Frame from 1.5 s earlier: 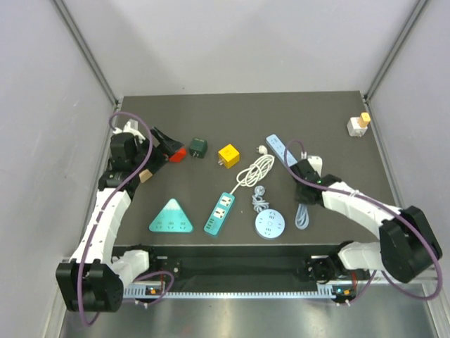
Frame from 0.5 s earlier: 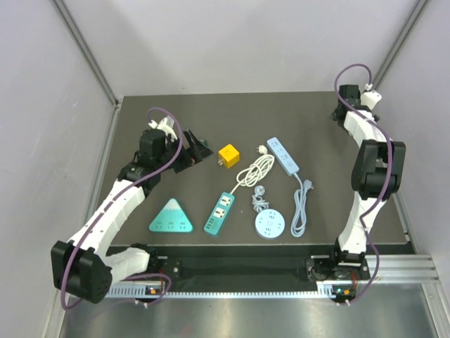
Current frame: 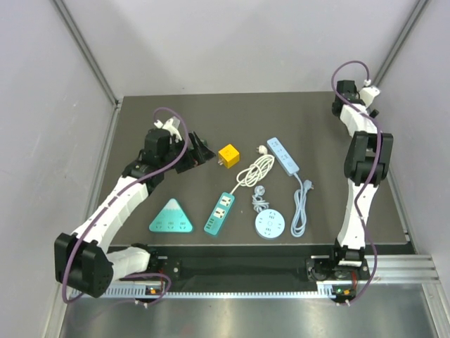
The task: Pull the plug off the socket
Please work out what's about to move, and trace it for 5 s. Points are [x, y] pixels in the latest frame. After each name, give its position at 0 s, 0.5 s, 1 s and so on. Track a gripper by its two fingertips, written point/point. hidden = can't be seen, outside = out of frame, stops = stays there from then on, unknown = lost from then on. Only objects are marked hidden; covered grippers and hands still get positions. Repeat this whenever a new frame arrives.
white cube socket: hidden hidden [354, 130] [343, 154] [332, 178] [324, 195] [324, 195] [324, 195] hidden [324, 195] [326, 196]
robot's left gripper: [198, 163]/[215, 155] [199, 159]/[216, 152] [200, 158]/[217, 151] [225, 160]/[242, 156] [253, 162]/[270, 160] [269, 171]/[286, 172] [300, 194]/[316, 206] [307, 193]/[325, 205] [323, 181]/[340, 196] [329, 180]/[341, 192] [329, 181]/[339, 188]
robot's right gripper: [347, 117]/[363, 129] [348, 118]/[364, 128] [350, 125]/[361, 132] [328, 160]/[342, 167] [319, 183]/[339, 192] [320, 177]/[345, 188] [334, 167]/[359, 180] [344, 172]/[368, 187] [347, 179]/[369, 197] [356, 181]/[376, 200] [353, 183]/[374, 202]

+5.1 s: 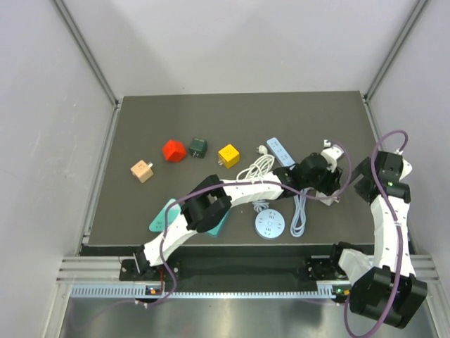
white cube socket: [327, 196] [326, 190] [325, 184] [325, 184] [327, 187] [328, 190] [331, 194] [336, 200] [336, 203] [330, 200] [327, 199]
small orange plug: hidden hidden [324, 168] [325, 170] [326, 173] [327, 176] [326, 169] [309, 150] [285, 142] [207, 144] [209, 149]
robot's left gripper: [329, 179]/[338, 186] [316, 167]/[324, 167] [320, 163]/[328, 161] [321, 168]/[329, 165] [323, 169]/[331, 167] [321, 174]/[329, 173] [322, 170]/[330, 169] [298, 131]/[306, 129] [251, 130]/[262, 132] [201, 136]/[212, 137] [205, 147]/[215, 148]
robot's right gripper: [351, 183]/[371, 202] [336, 180]/[354, 195] [320, 183]/[337, 198] [322, 179]/[335, 192] [325, 181]/[334, 191] [325, 188]/[333, 199] [327, 185]/[336, 196] [336, 199]/[345, 211] [330, 199]/[341, 208] [326, 194]/[340, 202] [316, 186]/[338, 195]

